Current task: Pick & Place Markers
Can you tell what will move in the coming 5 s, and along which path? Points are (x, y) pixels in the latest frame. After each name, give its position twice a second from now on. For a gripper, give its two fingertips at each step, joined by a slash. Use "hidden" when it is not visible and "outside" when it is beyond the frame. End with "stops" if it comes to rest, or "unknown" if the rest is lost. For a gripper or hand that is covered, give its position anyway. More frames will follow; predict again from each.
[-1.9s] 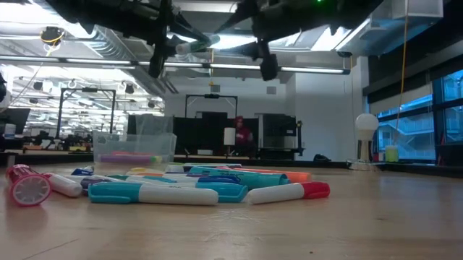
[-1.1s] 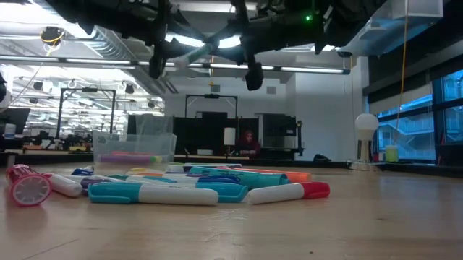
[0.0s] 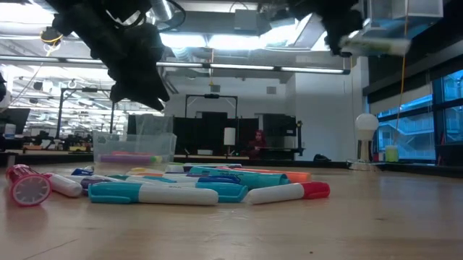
white marker with green cap: (375, 45) (414, 1) (425, 5) (436, 9) hidden hidden hidden hidden hidden hidden hidden
robot's left gripper: (162, 109)/(167, 100) (177, 121)/(182, 114) (185, 134)/(190, 126) (185, 134)/(191, 126) (185, 136)/(192, 124) (201, 119)/(206, 111) (199, 130)/(205, 123) (198, 138)/(204, 131) (198, 138)/(204, 131) (197, 138)/(205, 131) (195, 141)/(202, 134)
robot's right gripper: (333, 52)/(335, 55) (372, 13)/(375, 18) (446, 17)/(451, 21) (437, 23)/(442, 29) (437, 22)/(442, 27) outside outside outside outside outside outside

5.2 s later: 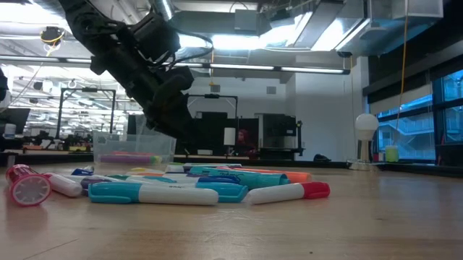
white marker with lime cap: (178, 166) (178, 166) (178, 166) (178, 166) (178, 166) (184, 131) (191, 88) (199, 45) (201, 29) (203, 14) (204, 12)
robot's left gripper: (192, 143)/(199, 138) (204, 131)/(205, 130) (218, 141)/(217, 140) (199, 159)/(198, 161) (185, 183)/(185, 184) (196, 140)/(198, 138) (198, 71)/(200, 66) (194, 50)/(196, 43) (201, 25)/(202, 17) (203, 18)/(204, 11) (203, 15)/(204, 8)
robot's right gripper: outside outside outside outside (393, 14)/(409, 22) (327, 59)/(341, 66) (241, 30)/(250, 44) (227, 5)/(237, 27) (226, 3)/(236, 26) (213, 4)/(222, 28) (196, 4)/(201, 22)

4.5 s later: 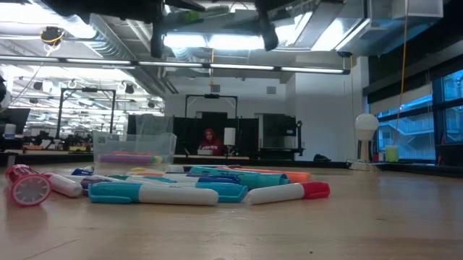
white marker with lime cap: (203, 14) (204, 12) (213, 14) (262, 35) (373, 51) hidden hidden hidden hidden hidden hidden
robot's left gripper: (203, 18)/(204, 11) (203, 15)/(204, 8) (203, 17)/(204, 9) (195, 49)/(199, 35) (183, 74)/(187, 63) (178, 97)/(182, 90) (203, 135)/(208, 128) (202, 144)/(206, 137) (210, 139)/(215, 133) (222, 161)/(229, 161) (215, 178)/(219, 177)
robot's right gripper: (213, 4)/(222, 28) (196, 4)/(201, 22) (198, 13)/(200, 20) (230, 51)/(234, 56) (358, 70)/(364, 74) outside outside outside outside (397, 24)/(408, 42) (366, 39)/(371, 55)

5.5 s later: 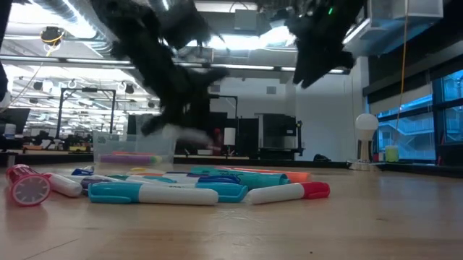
white marker with purple cap: (190, 135) (198, 92) (205, 50) (214, 22) (222, 24) (235, 27) (240, 41) (280, 77) (402, 43) hidden hidden
robot's left gripper: (209, 146)/(214, 143) (226, 55)/(230, 49) (219, 44)/(222, 39) (223, 27)/(226, 21) (230, 25)/(232, 20) (243, 31)/(245, 25) (245, 34)/(248, 25) (230, 64)/(237, 51) (187, 98)/(190, 86) (215, 111)/(212, 100) (245, 131)/(243, 123)
robot's right gripper: (296, 85)/(304, 88) (240, 31)/(240, 38) (238, 14)/(240, 43) (237, 4)/(237, 35) (234, 10)/(236, 40) (231, 19)/(232, 41) (235, 43)/(235, 50) (276, 84)/(279, 89) (408, 49)/(414, 55) outside outside

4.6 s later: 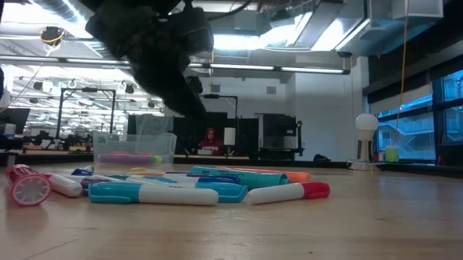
orange highlighter: (265, 175) (265, 175) (265, 175) (257, 174) (157, 94) (16, 13) (9, 25) (40, 42) (140, 96) (134, 135) (130, 152)
teal highlighter: (239, 177) (239, 177) (239, 177) (217, 176) (208, 176) stops
robot's left gripper: (211, 123)/(204, 115) (253, 138)/(252, 130) (269, 164)/(269, 161) (232, 187)/(229, 189) (190, 98)/(190, 96) outside outside (27, 45)/(17, 38) (142, 100)/(142, 101) (130, 136)/(129, 137) (155, 120)/(157, 119)
robot's right gripper: outside outside outside outside (430, 55)/outside (342, 80)/(364, 86) (322, 74)/(342, 85) (335, 45)/(355, 59) (317, 37)/(341, 53) (314, 28)/(338, 46) (328, 51)/(351, 62)

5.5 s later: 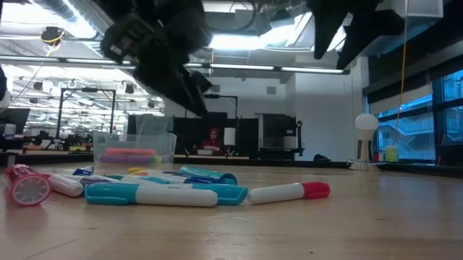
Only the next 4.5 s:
teal highlighter: (208, 176) (212, 176) (229, 173) (192, 140) (160, 116) (152, 130) (144, 143) (137, 154) stops
robot's left gripper: (204, 113)/(191, 105) (210, 171)/(196, 170) (212, 178)/(208, 178) (184, 118)/(183, 118) (150, 115)/(149, 116) (134, 124)/(133, 124) (130, 127)/(131, 128) (130, 120)/(132, 122) (152, 88)/(155, 84) (121, 94)/(100, 79)
robot's right gripper: (320, 60)/(341, 69) (334, 43)/(356, 58) (339, 32)/(363, 51) (335, 28)/(359, 48) (333, 26)/(361, 47) (317, 33)/(345, 51) (304, 38)/(331, 55) (304, 41)/(329, 58) (300, 48)/(323, 62) (295, 51)/(318, 64)

